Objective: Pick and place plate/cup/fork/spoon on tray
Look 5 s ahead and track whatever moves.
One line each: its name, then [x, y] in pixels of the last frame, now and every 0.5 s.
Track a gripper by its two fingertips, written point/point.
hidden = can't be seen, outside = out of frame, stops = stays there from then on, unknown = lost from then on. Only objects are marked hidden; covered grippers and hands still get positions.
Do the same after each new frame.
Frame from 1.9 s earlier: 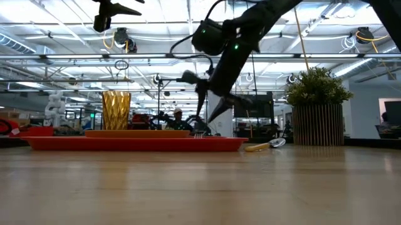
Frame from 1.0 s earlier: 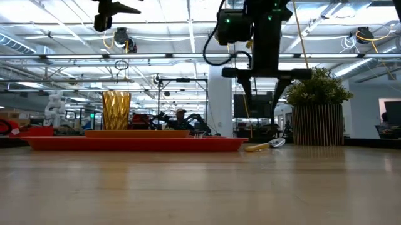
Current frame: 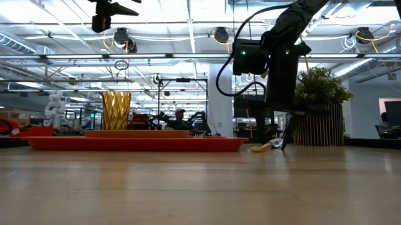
spoon with yellow handle: [268, 146] [276, 146] [268, 130] [247, 101] [224, 75] [215, 84] [216, 122] [216, 130] [217, 138] stops
robot's right gripper: [267, 148]/[284, 150] [276, 150]/[279, 150] [270, 137]/[273, 137] [243, 102]/[245, 103] [221, 70]/[223, 71] [212, 84]/[214, 85] [213, 125]/[215, 125] [215, 134]/[217, 134] [217, 139]/[219, 140] [217, 140]/[222, 141] [216, 138]/[223, 140]

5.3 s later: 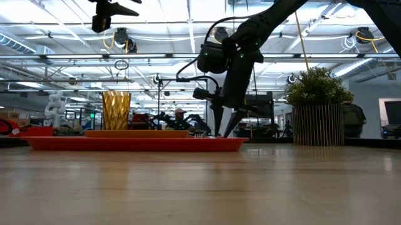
robot's left gripper: [139, 14]/[141, 3] [138, 11]/outside [138, 10]/outside [138, 10]/outside [138, 9]/outside [138, 8]/outside [137, 6]/outside [137, 4]/outside [140, 6]/outside outside [135, 11]/[135, 11]
robot's right gripper: [217, 137]/[224, 139] [221, 139]/[228, 140] [224, 141]/[231, 143] [222, 145]/[229, 147] [218, 144]/[225, 146] [219, 144]/[228, 147] [219, 137]/[232, 140] [209, 80]/[218, 87] [225, 21]/[228, 28] outside [275, 1]/[275, 1]

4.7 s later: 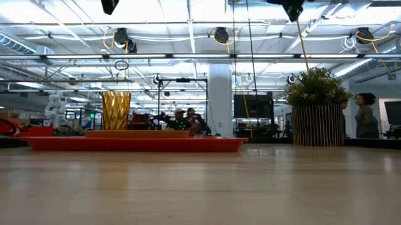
robot's left gripper: outside [133, 18]/[133, 18] [131, 22]/[131, 22] [138, 42]/[138, 41] [138, 43]/[138, 42] [138, 43]/[138, 42] [138, 43]/[138, 42] [138, 43]/[138, 42] [138, 43]/[139, 42] [137, 39]/[137, 38] [133, 29]/[133, 28]
robot's right gripper: outside [278, 10]/[278, 10] [290, 28]/[290, 28] [299, 34]/[299, 34] [307, 34]/[307, 34] [307, 37]/[307, 37] [311, 34]/[311, 34] [312, 31]/[312, 31] [316, 30]/[316, 30] [322, 35]/[322, 35] [320, 52]/[320, 52]

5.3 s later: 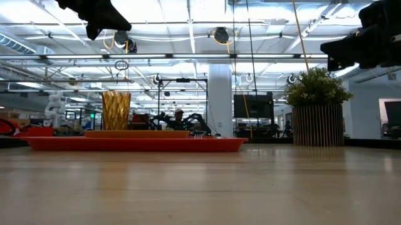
robot's left gripper: [131, 28]/[131, 27] [131, 28]/[131, 27] [131, 28]/[131, 27] [129, 23]/[129, 23] [118, 35]/[118, 35] [101, 53]/[101, 53] [88, 72]/[88, 72] [79, 63]/[79, 63] [77, 39]/[77, 39] [89, 48]/[88, 48] [89, 48]/[88, 48]

